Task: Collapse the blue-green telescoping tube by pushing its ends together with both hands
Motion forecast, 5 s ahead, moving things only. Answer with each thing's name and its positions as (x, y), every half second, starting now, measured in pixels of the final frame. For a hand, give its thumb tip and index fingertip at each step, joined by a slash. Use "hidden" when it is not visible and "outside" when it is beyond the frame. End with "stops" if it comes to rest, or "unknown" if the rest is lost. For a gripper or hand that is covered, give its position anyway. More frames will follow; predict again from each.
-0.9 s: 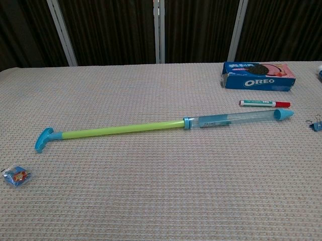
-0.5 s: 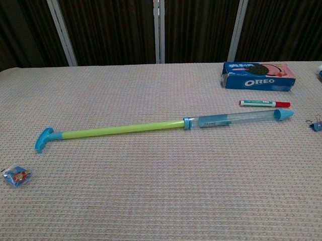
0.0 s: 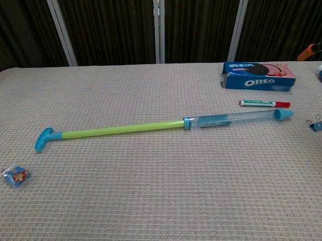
blue-green telescoping tube: (165, 125) (165, 125) (165, 125) (165, 125) (166, 127) (168, 132) (169, 133) (169, 133) (169, 129) (169, 122) (169, 121)
left robot hand: outside outside outside outside (0, 108)/(12, 71) (51, 125)/(63, 103) (62, 137)/(71, 124) (61, 144)/(66, 134) (61, 138)/(64, 129) (74, 132)/(76, 123) (88, 131)/(89, 121)
right robot hand: (321, 90)/(298, 60) (286, 113)/(269, 95) (277, 119)/(262, 104) (272, 120)/(264, 111) (275, 121)/(267, 113) (282, 129)/(274, 120) (284, 129)/(277, 120) (284, 128)/(276, 119) (285, 126)/(277, 117) (277, 121)/(269, 112) (265, 122)/(258, 113)

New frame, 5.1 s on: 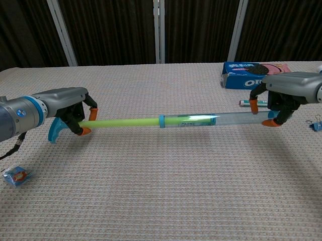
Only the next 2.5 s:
blue-green telescoping tube: (169, 121) (171, 120) (172, 121) (173, 121) (169, 125) (168, 128)
left robot hand: (91, 131)/(92, 121) (108, 129)/(109, 119) (121, 129)/(122, 119) (126, 128)/(127, 118) (122, 133)/(131, 97) (91, 119)/(103, 70)
right robot hand: (262, 123)/(255, 114) (250, 123)/(243, 113) (239, 125)/(233, 115) (235, 125)/(230, 115) (247, 130)/(227, 95) (281, 118)/(255, 67)

